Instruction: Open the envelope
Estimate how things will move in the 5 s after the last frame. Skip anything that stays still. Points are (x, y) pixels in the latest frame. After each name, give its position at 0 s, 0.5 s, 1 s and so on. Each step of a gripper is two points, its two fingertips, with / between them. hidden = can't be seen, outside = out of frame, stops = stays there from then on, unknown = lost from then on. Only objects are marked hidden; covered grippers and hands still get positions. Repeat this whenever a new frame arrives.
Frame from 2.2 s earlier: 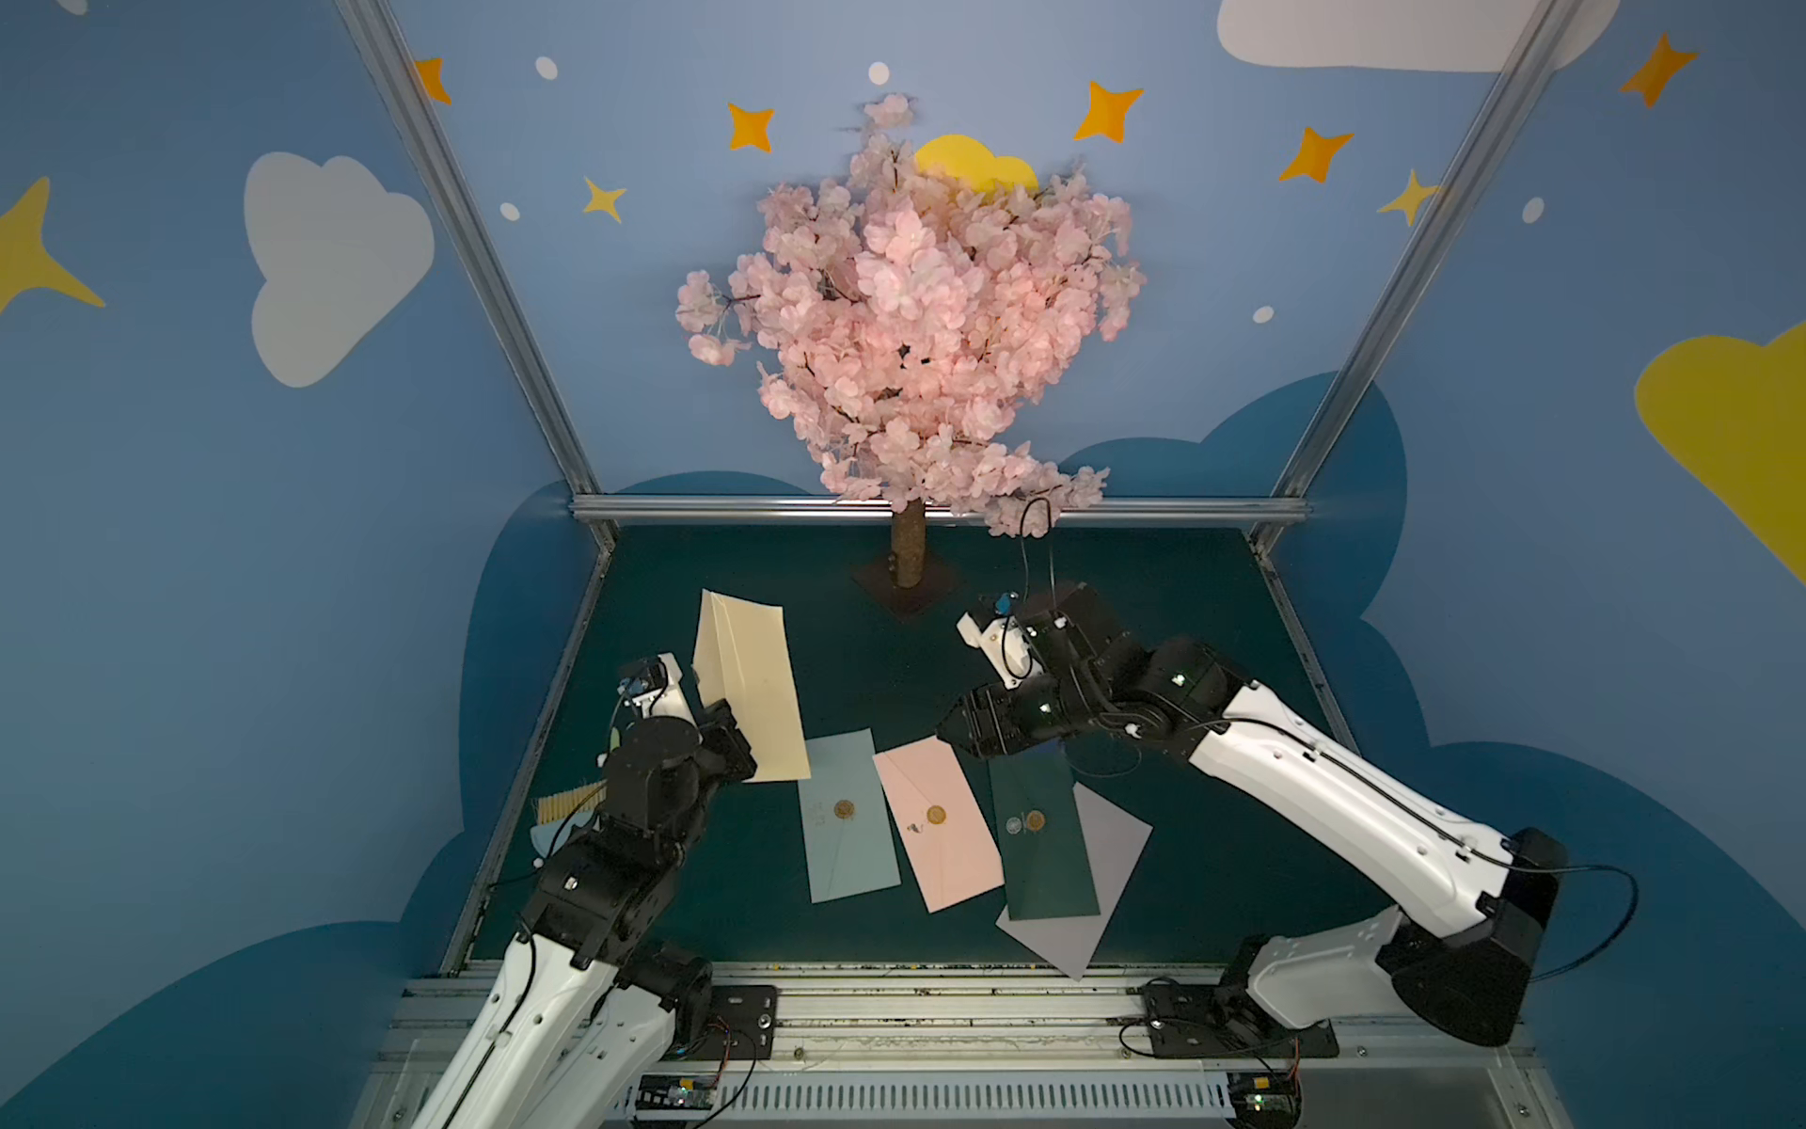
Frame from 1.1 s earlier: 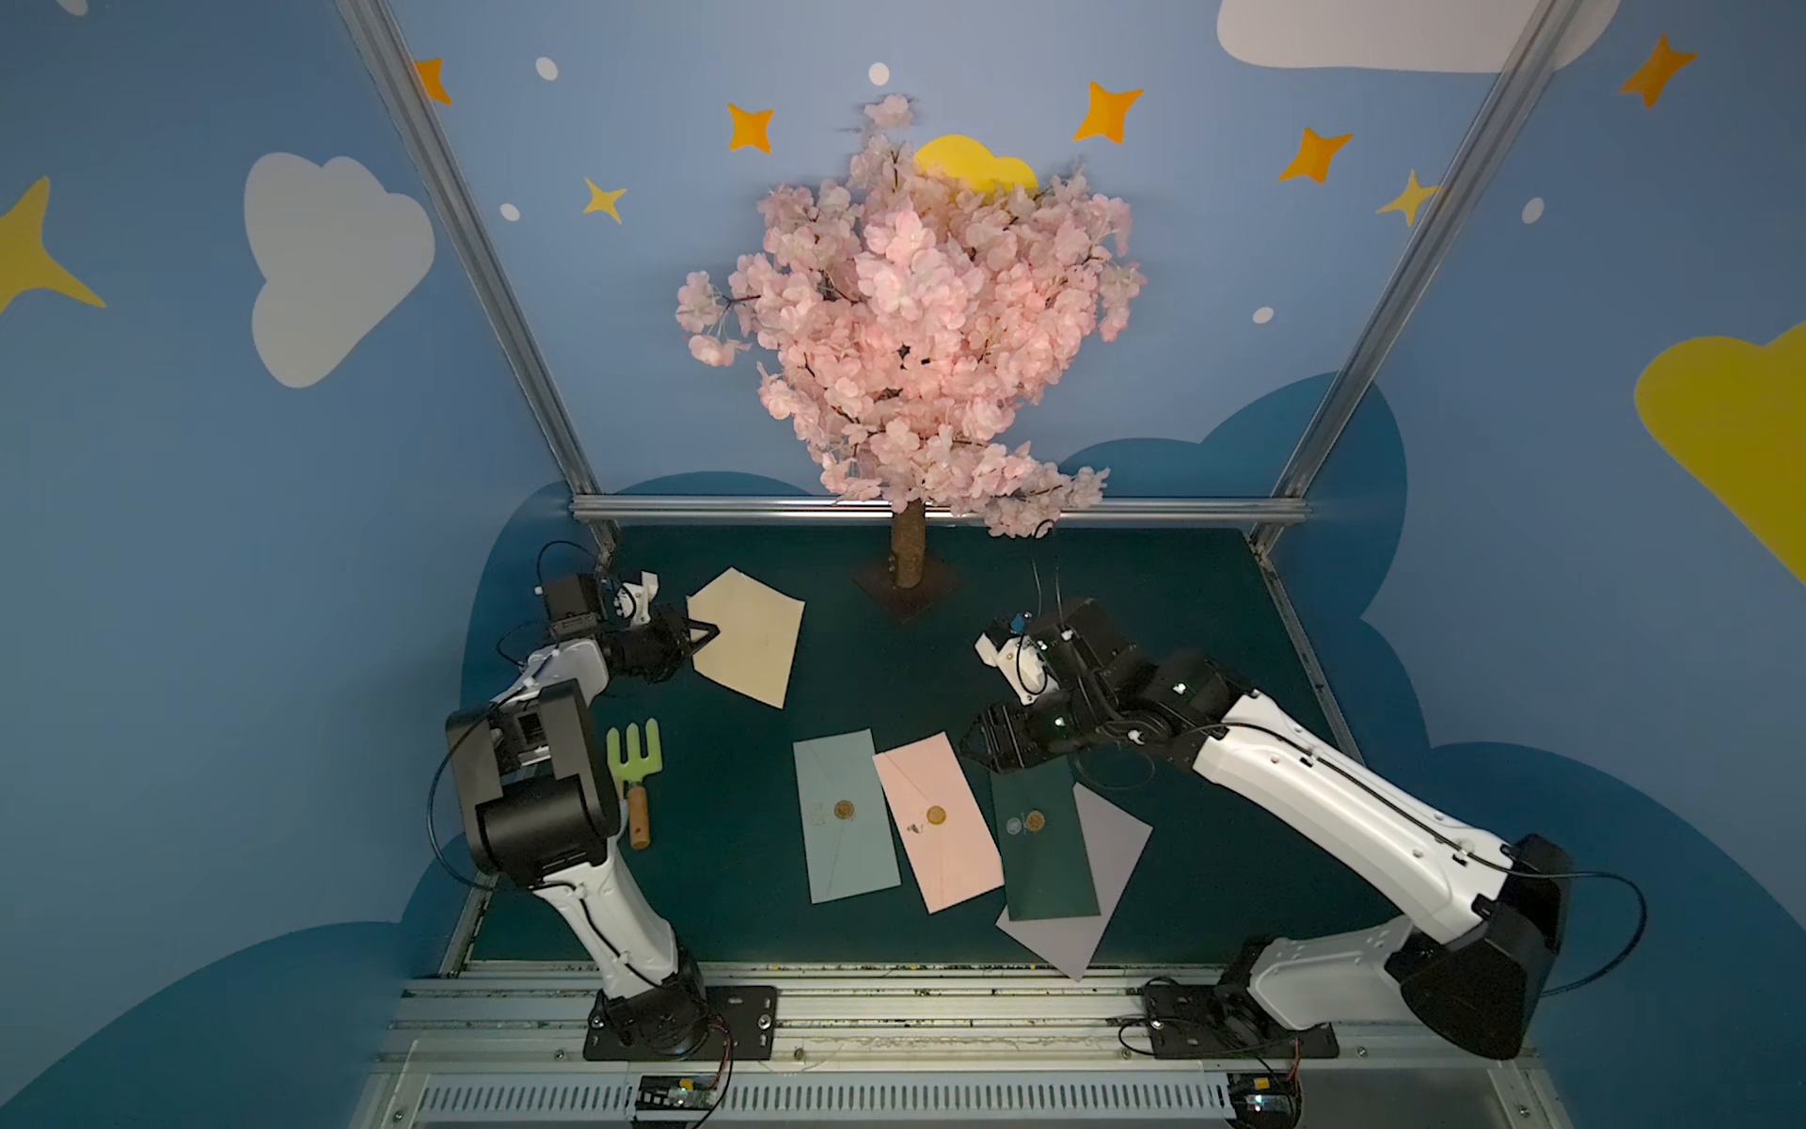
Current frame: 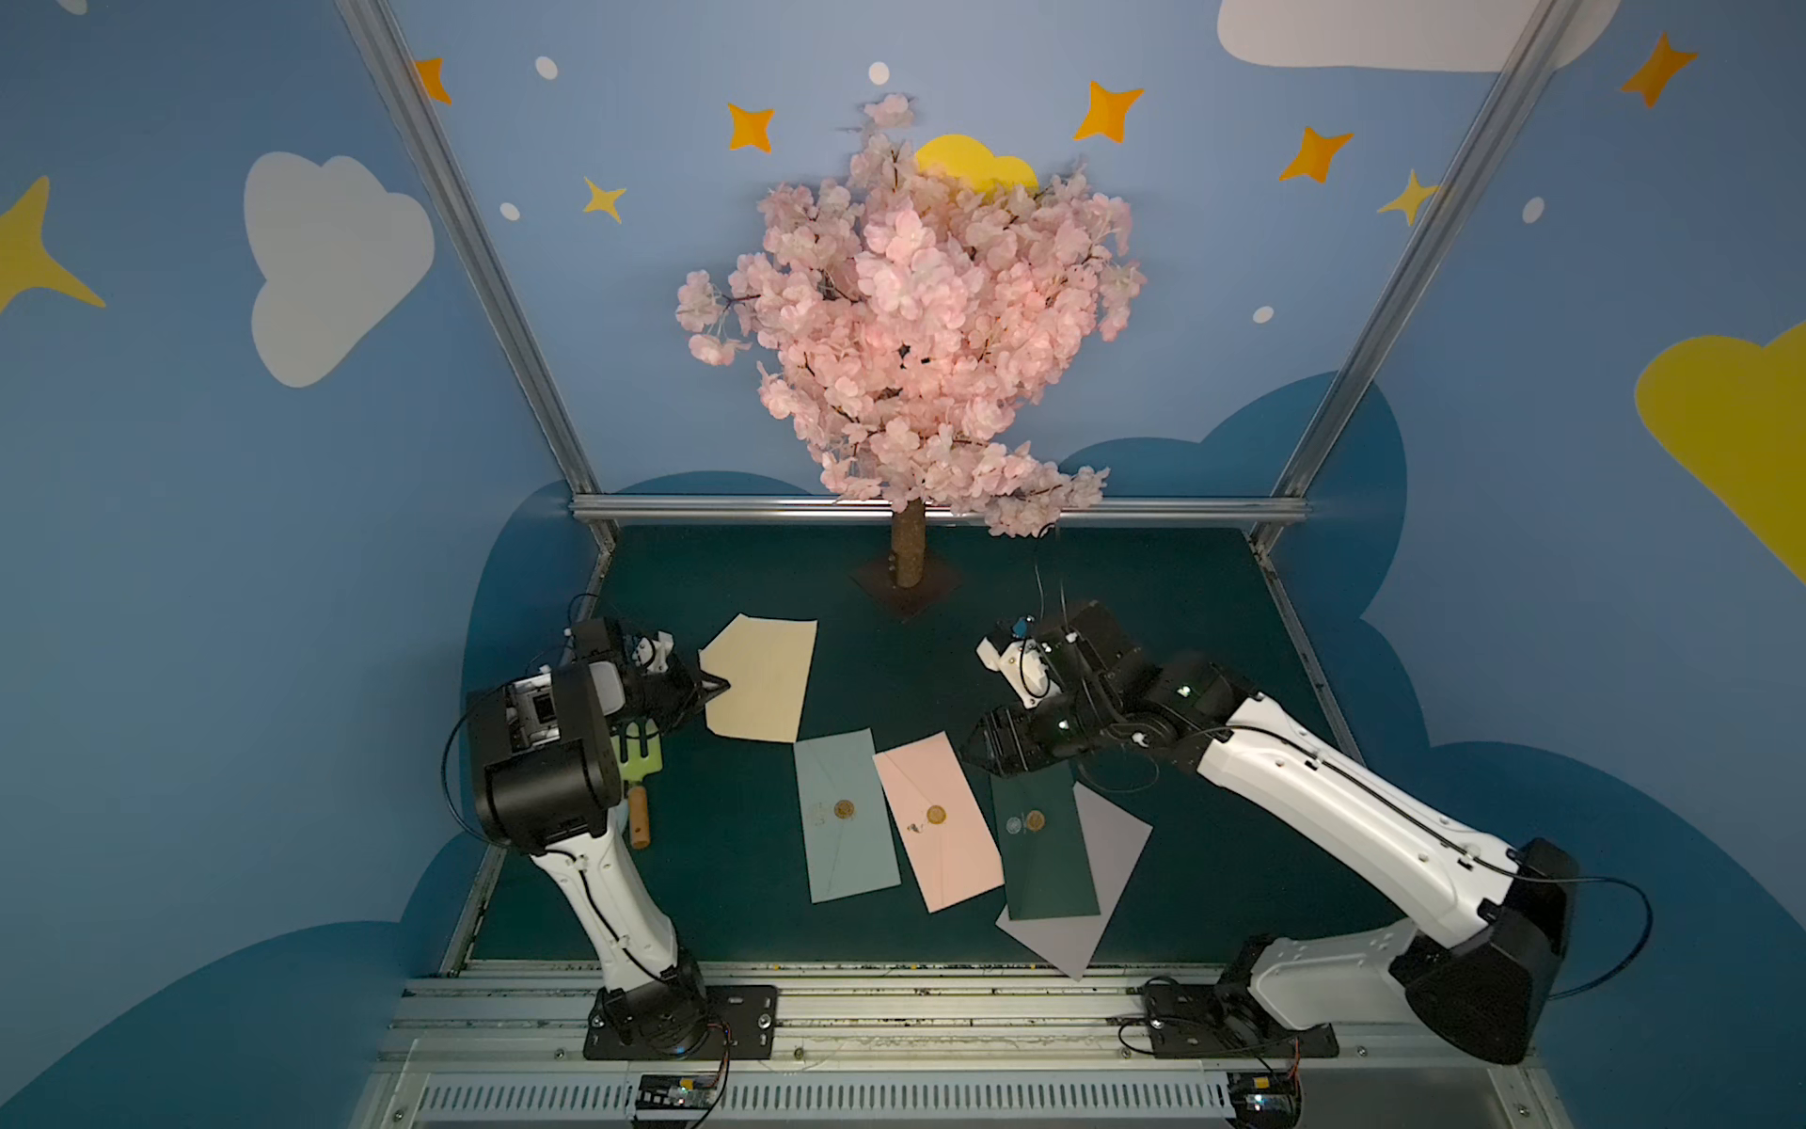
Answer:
light blue envelope: (844, 816) (844, 816) (844, 816) (844, 816) (844, 816) (844, 816) (849, 814) (873, 807) stops
pink envelope: (940, 821) (940, 821) (940, 821) (940, 821) (943, 821) (992, 804) stops
robot's left gripper: (722, 686)/(726, 681) (709, 690)/(720, 674) (681, 643)/(699, 627) (786, 761)/(805, 748) (796, 770)/(815, 756) (802, 777)/(821, 763) (803, 815)/(821, 802) (835, 799)/(854, 789) (834, 806)/(854, 797) (863, 804)/(873, 800) (863, 819)/(872, 815)
robot's right gripper: (961, 753)/(997, 741) (958, 758)/(993, 746) (925, 790)/(959, 780) (875, 859)/(905, 851) (881, 839)/(910, 839) (923, 805)/(952, 808) (867, 728)/(893, 730) (873, 742)/(899, 744) (894, 754)/(920, 757) (897, 703)/(919, 708) (895, 717)/(915, 723)

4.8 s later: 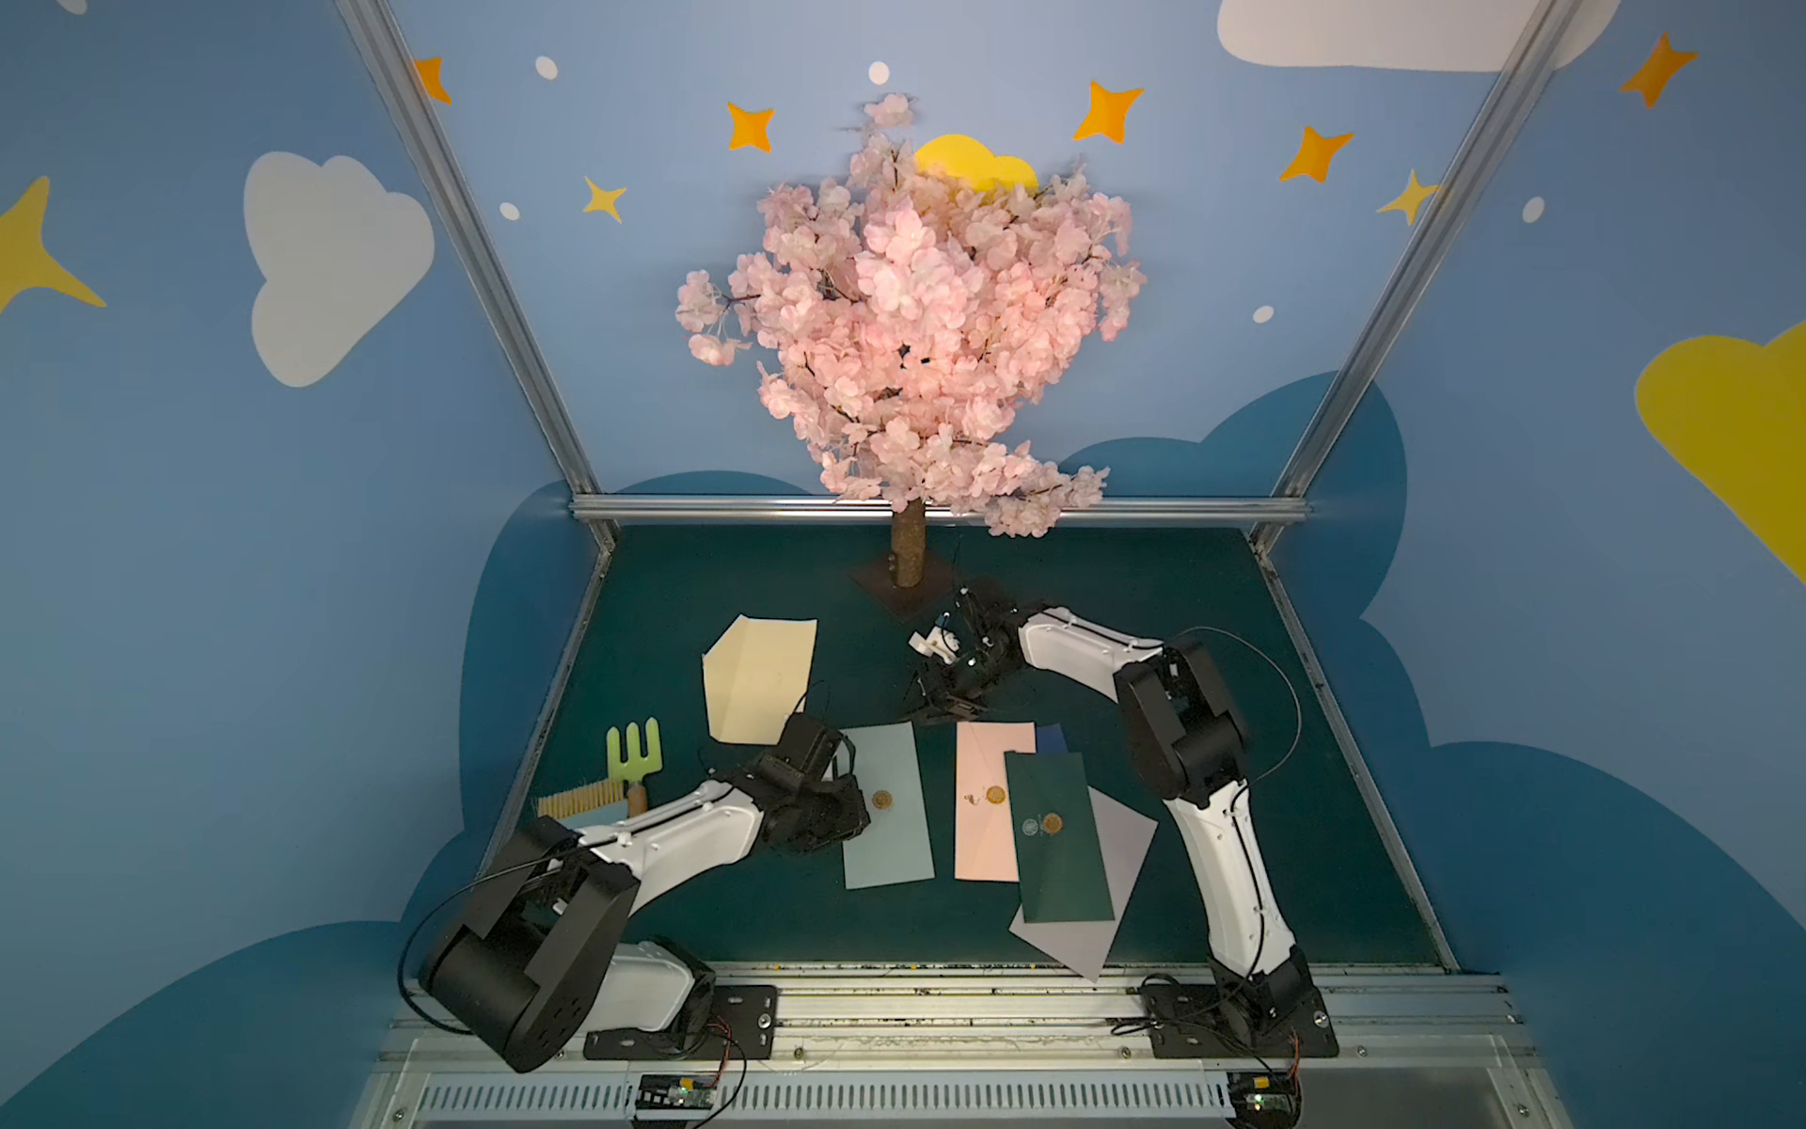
light blue envelope: (883, 804) (882, 804) (881, 804) (880, 804) (876, 768) (879, 762) (890, 755) (885, 731) (874, 725) (862, 724) (852, 724)
robot's left gripper: (859, 822)/(869, 817) (868, 815)/(877, 811) (881, 808)/(889, 804) (883, 807)/(889, 803) (852, 764)/(868, 761) (814, 770)/(838, 773) (843, 760)/(873, 772) (854, 760)/(887, 774) (834, 754)/(869, 763) (802, 753)/(839, 759) (790, 752)/(827, 756)
robot's right gripper: (897, 716)/(918, 722) (891, 717)/(909, 725) (886, 728)/(899, 735) (889, 778)/(890, 778) (880, 745)/(880, 745) (885, 738)/(885, 738) (896, 732)/(896, 732) (890, 710)/(890, 710) (881, 710)/(881, 709) (875, 716)/(875, 716) (869, 727)/(869, 727)

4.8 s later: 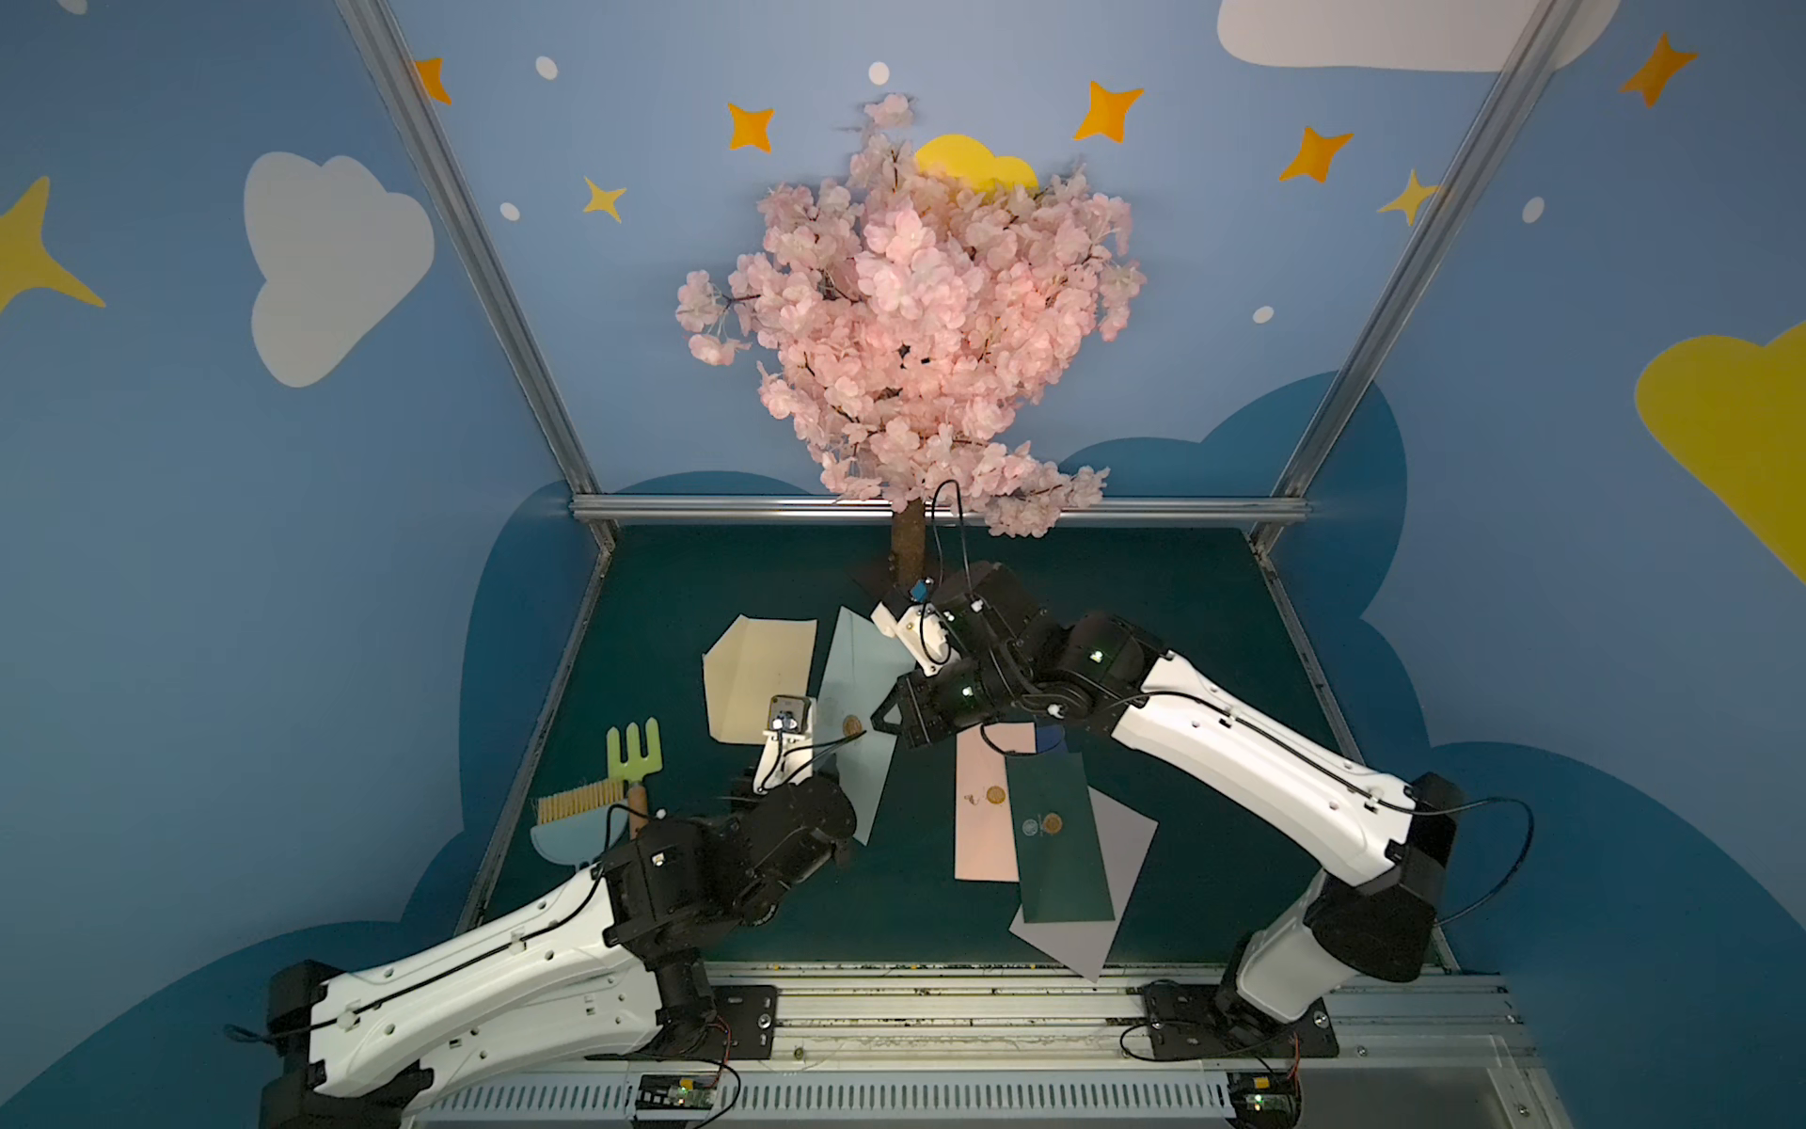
light blue envelope: (855, 723) (847, 725) (845, 733) (842, 744) (827, 775) (822, 795) (832, 783) (848, 752) (866, 697) stops
robot's left gripper: (792, 753)/(830, 758) (784, 753)/(822, 757) (775, 755)/(815, 760) (753, 755)/(795, 757) (722, 761)/(768, 760) (721, 765)/(771, 765) (708, 764)/(755, 766) (674, 769)/(723, 767) stops
robot's right gripper: (873, 724)/(873, 723) (868, 730)/(868, 730) (865, 734)/(866, 734) (864, 748)/(865, 748) (856, 772)/(857, 772) (830, 805)/(830, 805) (852, 779)/(852, 779) (883, 745)/(883, 745) (899, 680)/(899, 680) (905, 674)/(907, 676) (914, 674)/(931, 678)

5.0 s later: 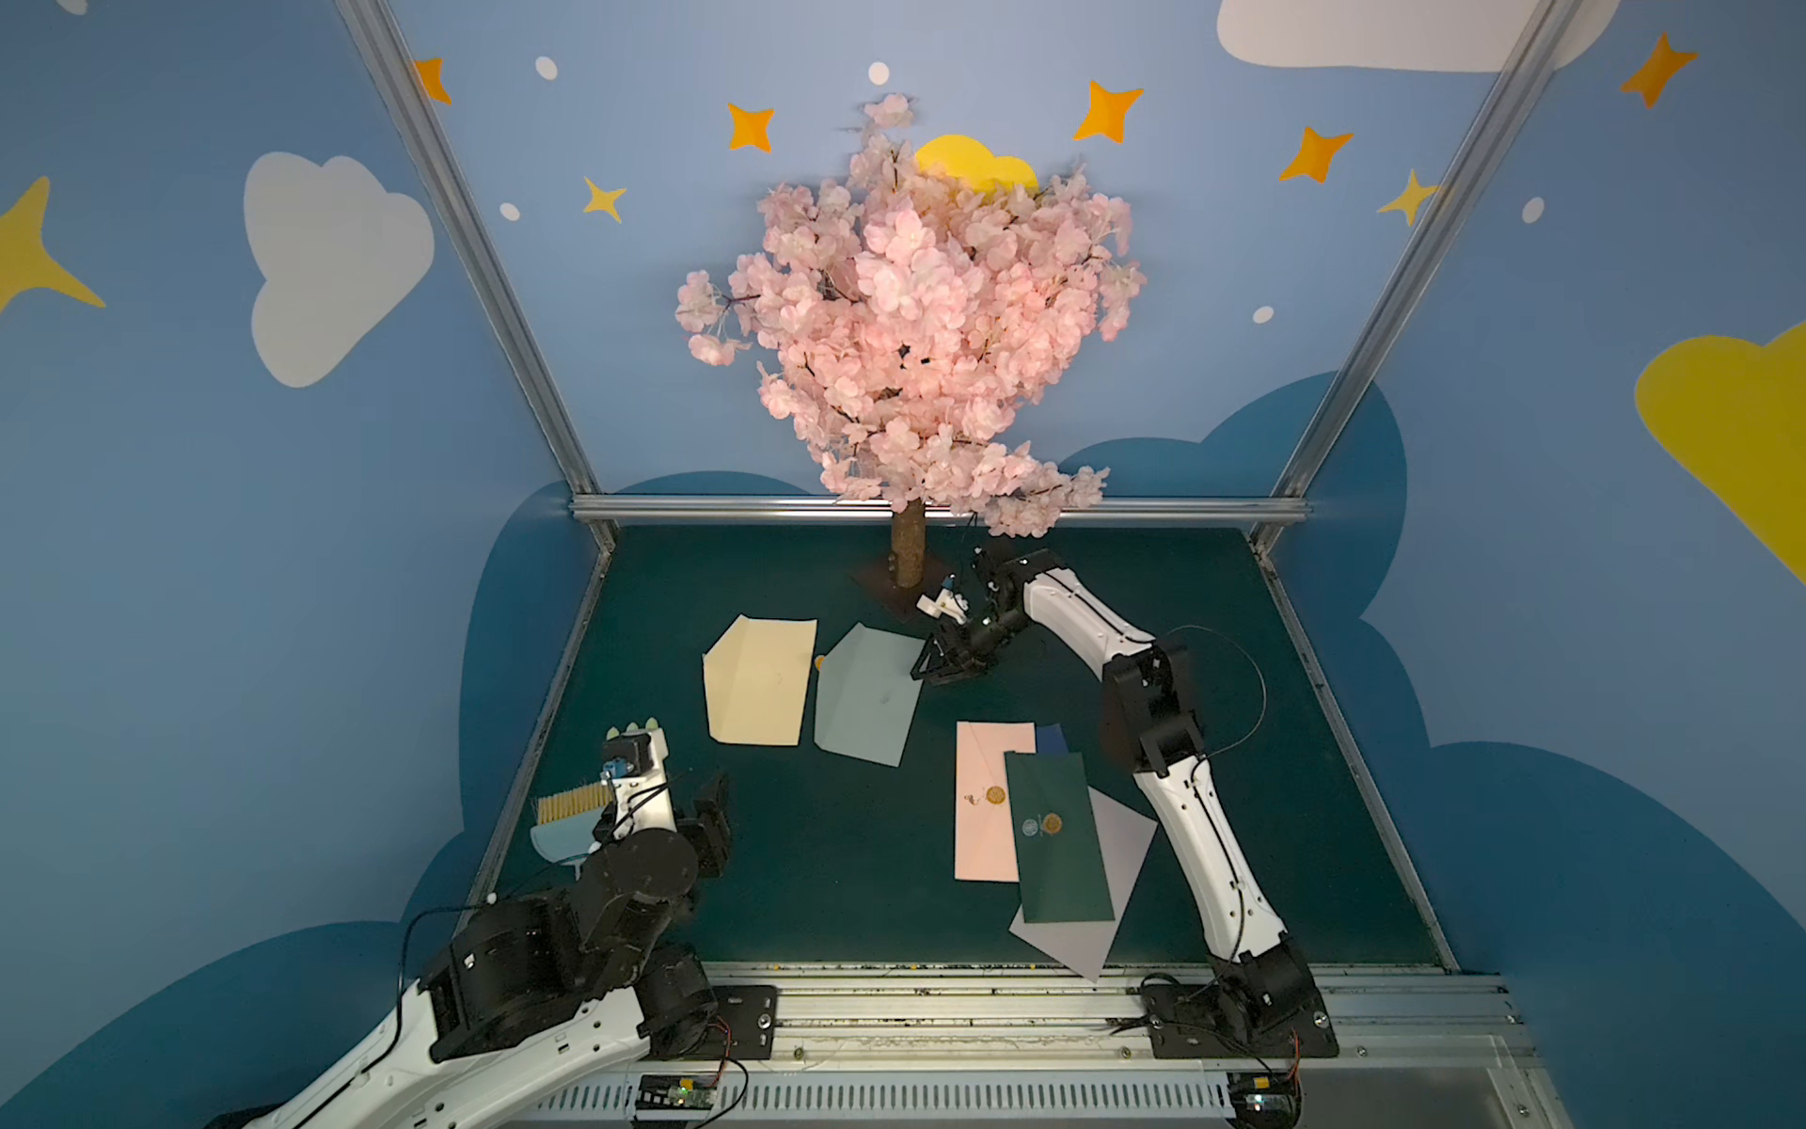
robot's left gripper: (672, 776)/(724, 774) (670, 779)/(721, 776) (669, 780)/(719, 777) (666, 781)/(716, 778) (666, 781)/(716, 778) (668, 780)/(720, 778) (804, 765)/(852, 771) (914, 767)/(954, 772) (983, 764)/(1017, 767) (1016, 794)/(1043, 790) (998, 818)/(1025, 808)
robot's right gripper: (914, 674)/(931, 678) (913, 684)/(933, 686) (859, 778)/(882, 771) (867, 772)/(890, 768) (880, 760)/(903, 758) (889, 763)/(912, 760) (958, 738)/(985, 734) (1008, 822)/(1035, 822) stops

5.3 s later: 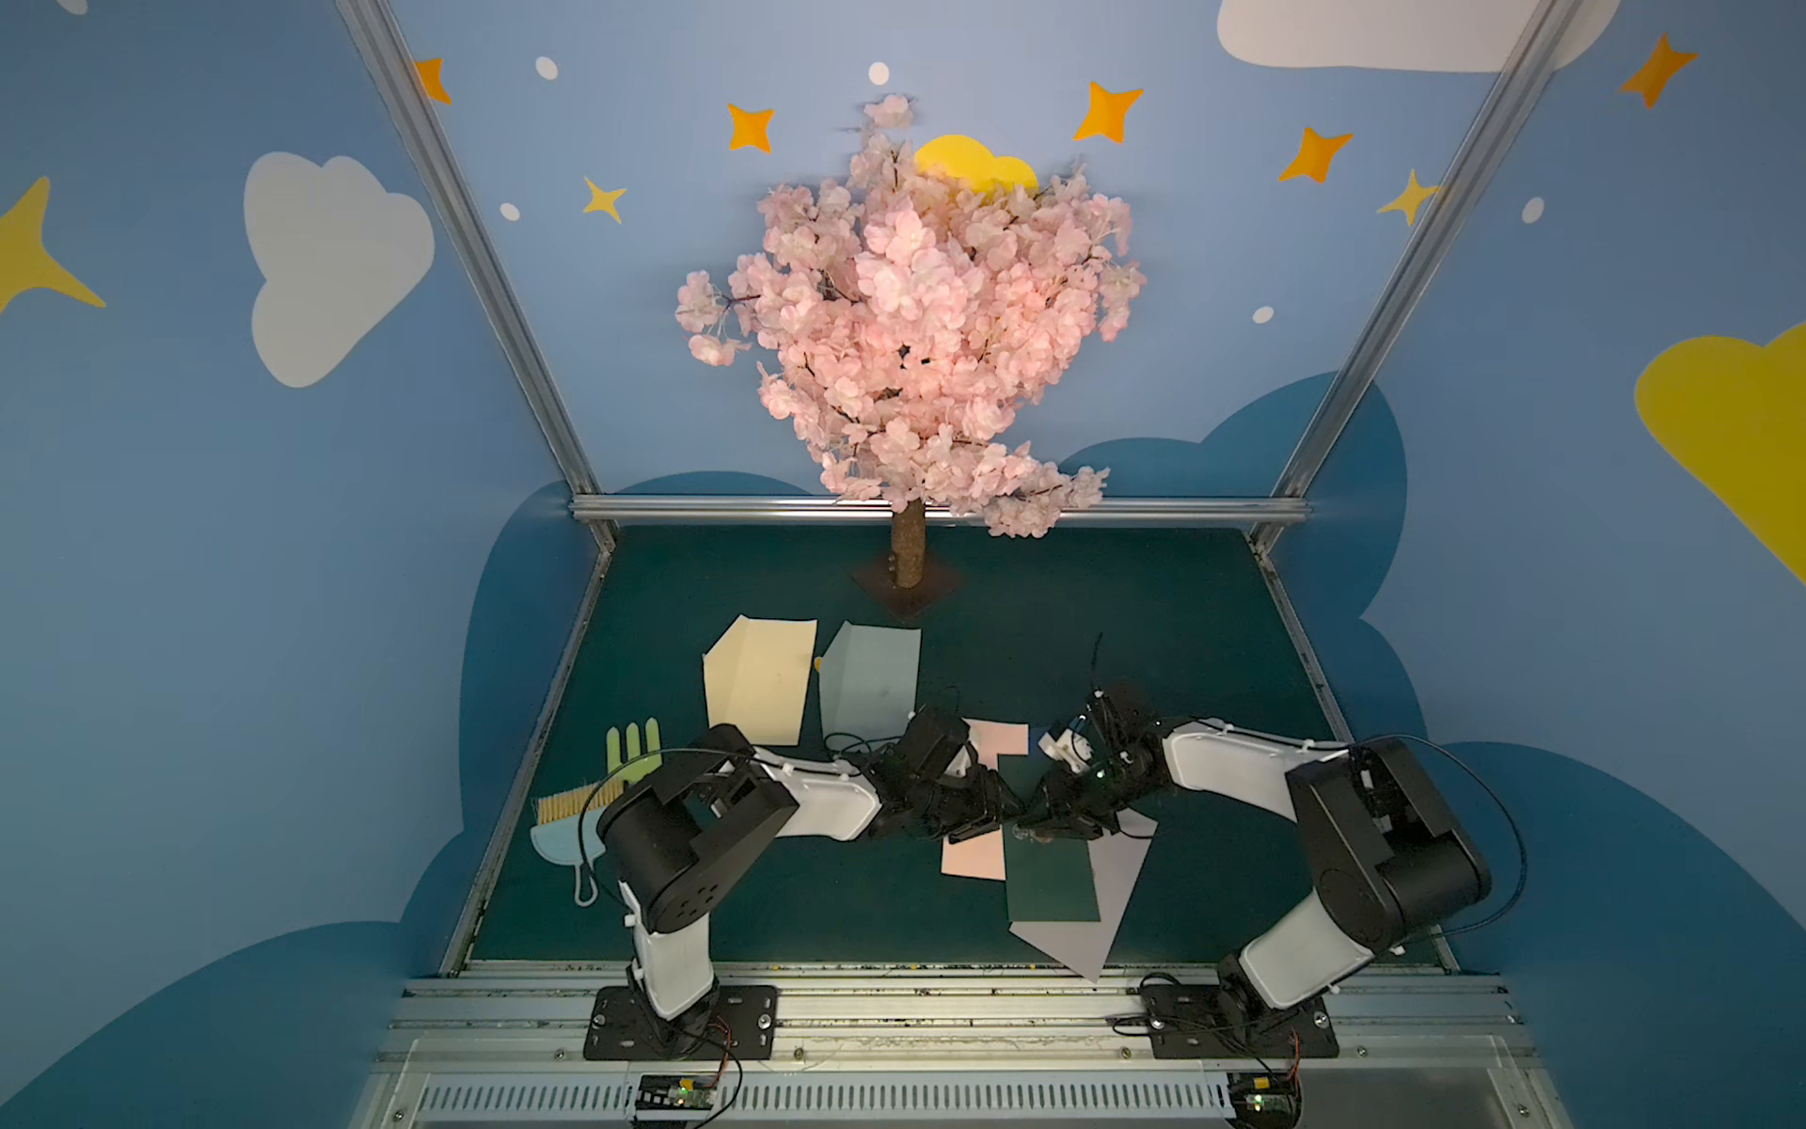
robot's left gripper: (1001, 821)/(1027, 809) (995, 822)/(1020, 810) (999, 820)/(1024, 808) (999, 820)/(1024, 808) (1000, 819)/(1025, 807) (1008, 808)/(1029, 797) (986, 802)/(1011, 794) (973, 826)/(1000, 818) (965, 847)/(991, 838) (930, 839)/(960, 831) (953, 864)/(981, 857)

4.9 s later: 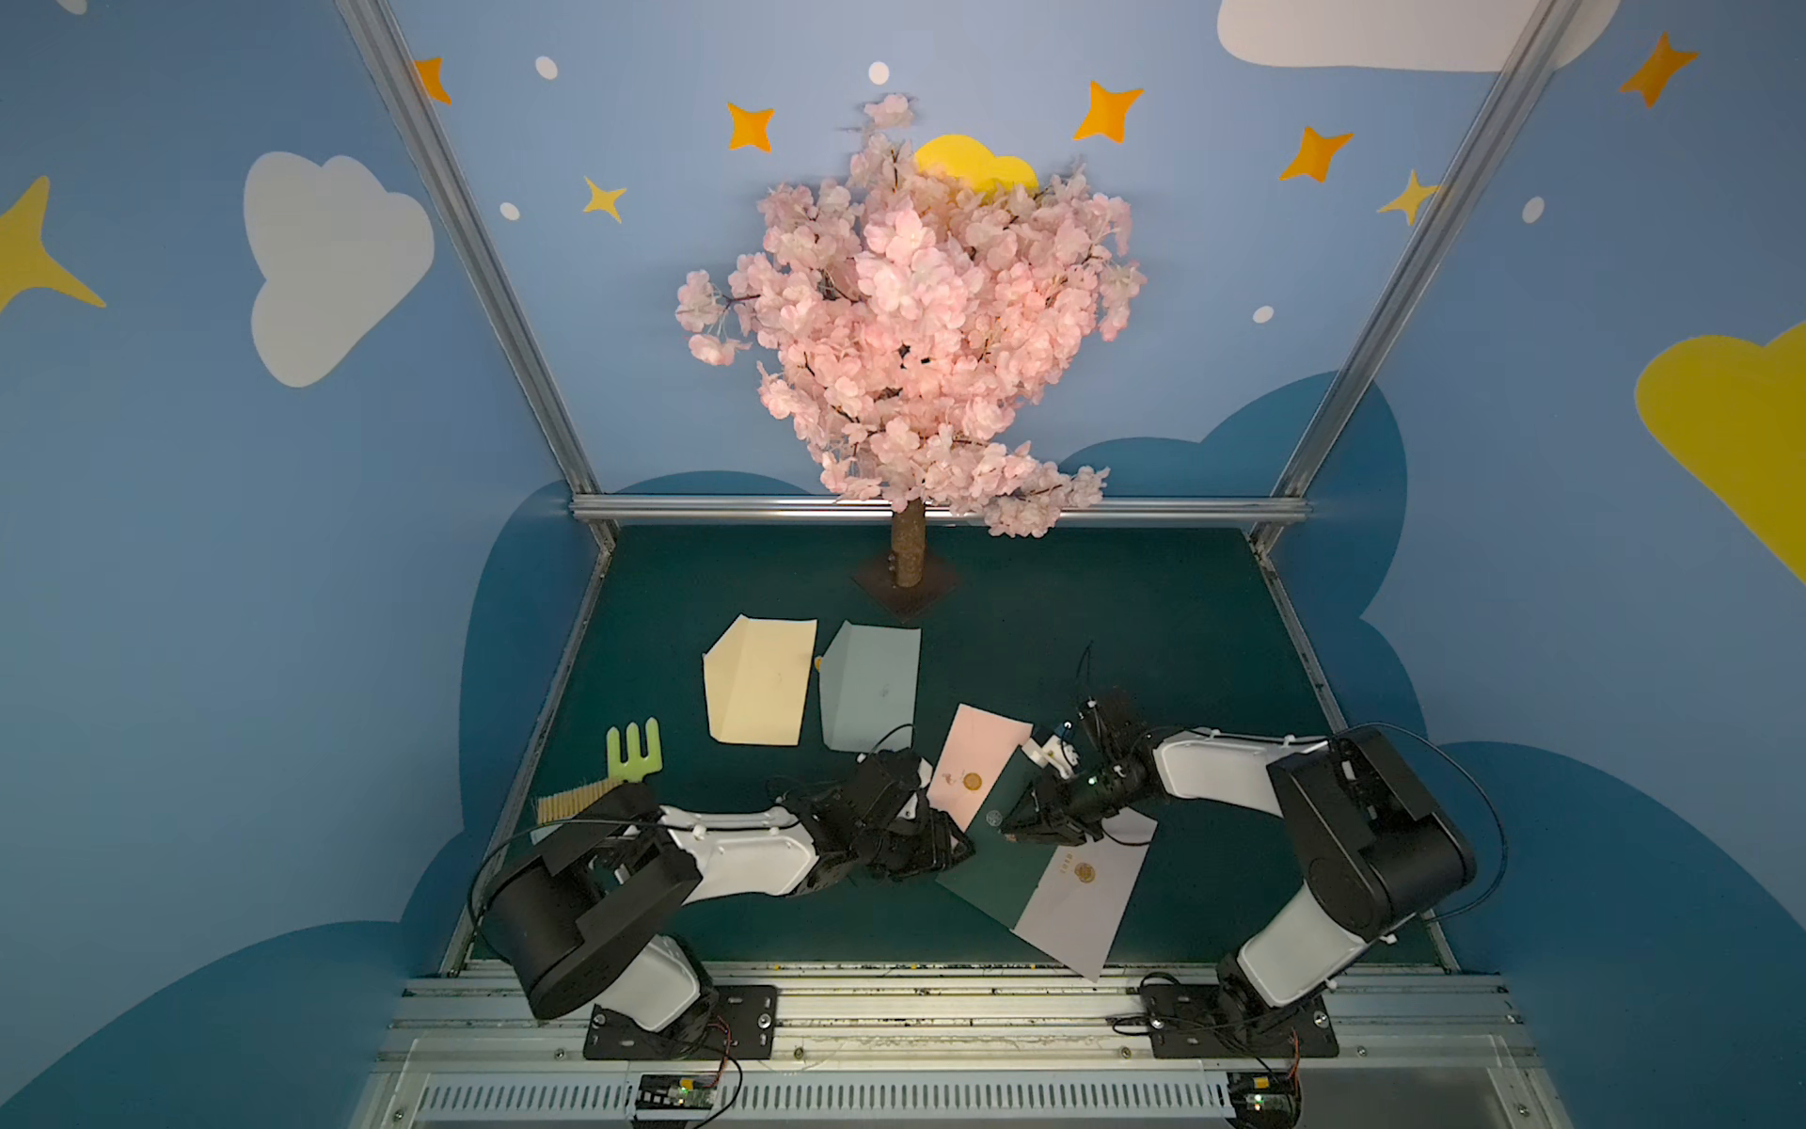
pink envelope: (971, 787) (971, 787) (971, 787) (971, 787) (971, 787) (971, 787) (988, 793) (1018, 794) stops
dark green envelope: (1019, 833) (1016, 831) (1016, 824) (1030, 796) (922, 744) (830, 746) (823, 762) (827, 757) (827, 756) (839, 752) (841, 748)
robot's left gripper: (945, 858)/(974, 850) (973, 881)/(996, 873) (1005, 855)/(1012, 852) (1012, 843)/(1012, 843) (932, 769)/(932, 769) (821, 795)/(821, 795) (824, 794)/(824, 794) (827, 789)/(827, 789) (828, 789)/(829, 789) (840, 785)/(840, 785) (841, 782)/(841, 782)
robot's right gripper: (1005, 831)/(1020, 839) (1003, 830)/(1018, 838) (1002, 830)/(1017, 838) (1012, 810)/(1032, 815) (1012, 772)/(1032, 777) (921, 747)/(940, 749) (928, 769)/(948, 772) (977, 744)/(999, 750) (985, 734)/(1008, 736) (1060, 877)/(1089, 877) (1063, 908)/(1093, 911)

